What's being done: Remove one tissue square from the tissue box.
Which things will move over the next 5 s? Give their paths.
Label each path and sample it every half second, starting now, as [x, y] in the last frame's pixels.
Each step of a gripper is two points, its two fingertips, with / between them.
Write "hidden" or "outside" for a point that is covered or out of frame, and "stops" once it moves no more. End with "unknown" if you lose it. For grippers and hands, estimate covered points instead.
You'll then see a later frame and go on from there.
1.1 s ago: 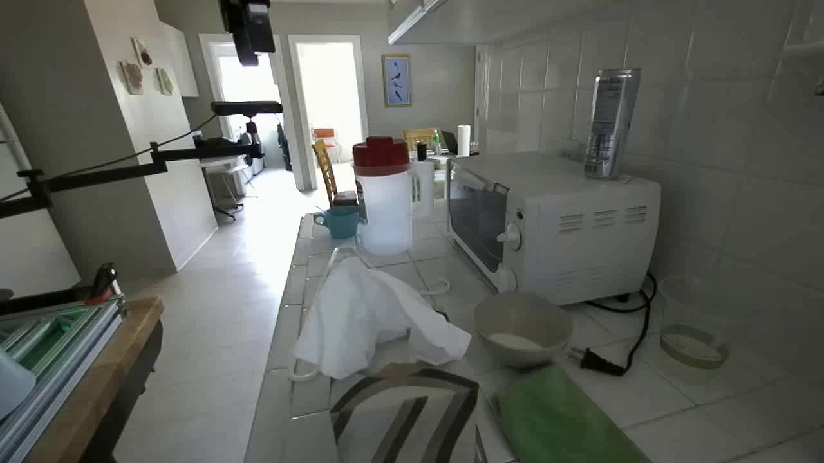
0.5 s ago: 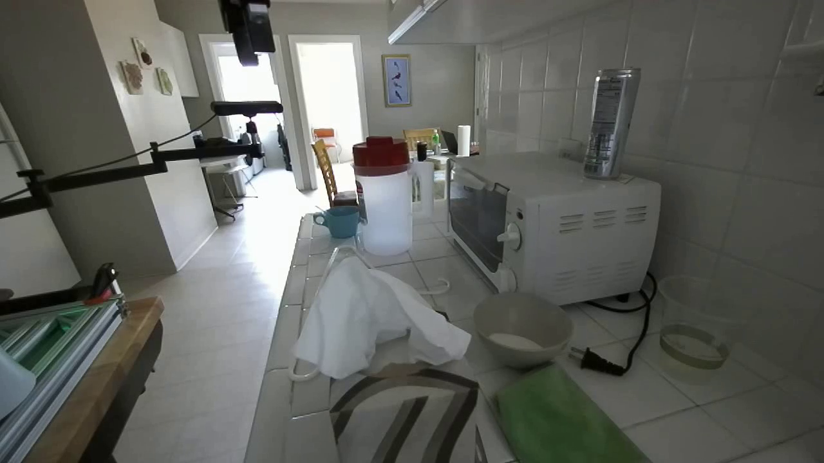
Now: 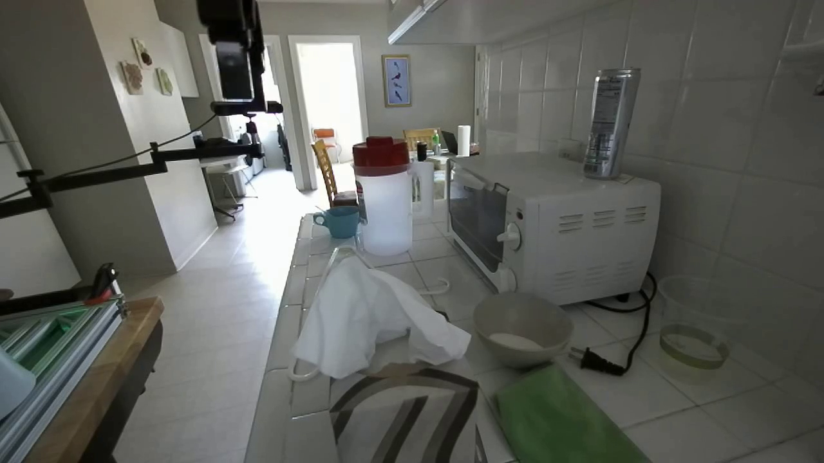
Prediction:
white tissue: [371, 316] [371, 316] [371, 316] [371, 316] [371, 316] [371, 316] [371, 316] [371, 316] [371, 316] [371, 317] [386, 235]
gripper: [241, 97]/[256, 111] [234, 131]/[285, 135] [258, 133]/[305, 134] [374, 190]/[394, 161] [348, 221]/[367, 179] [324, 255]/[350, 208] [341, 250]/[359, 207] [356, 275]/[361, 229] [357, 297]/[358, 255] [360, 291]/[360, 281] [372, 267]/[372, 266]

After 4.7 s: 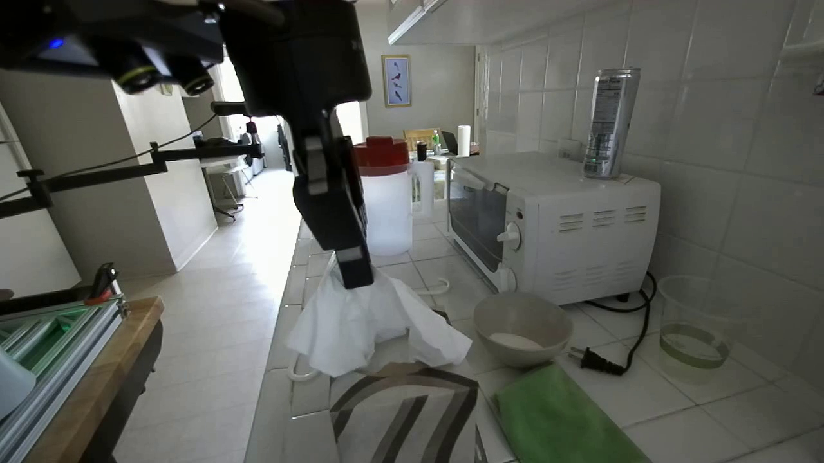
white tissue: [371, 318] [399, 162] [423, 141] [448, 129] [459, 128] [452, 152] [437, 164] [439, 225] [454, 298] stops
gripper: [360, 286]/[360, 286] [414, 88]/[414, 88] outside outside [453, 41]/[453, 41] [450, 78]/[450, 78] [435, 90]/[435, 90] [425, 99]/[421, 98] [430, 98]/[408, 93] [385, 57]/[357, 55] [326, 67]/[314, 80]

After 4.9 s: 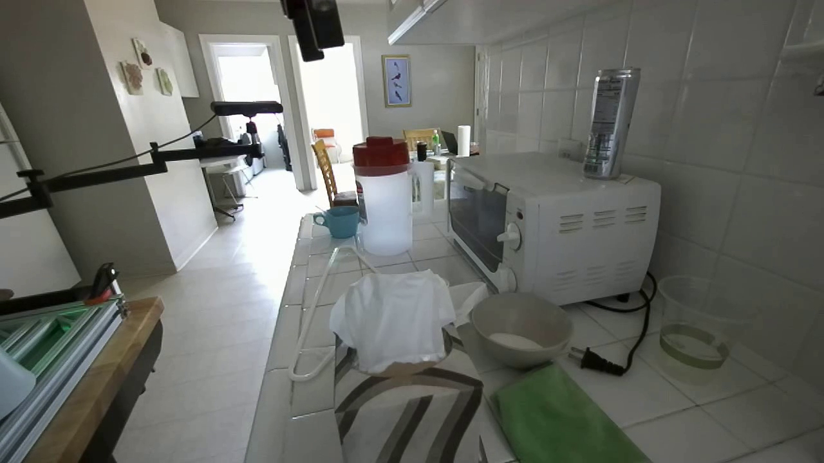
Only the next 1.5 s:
gripper: [332, 48]/[316, 62] [327, 67]/[316, 82] [327, 88]/[324, 97] unknown

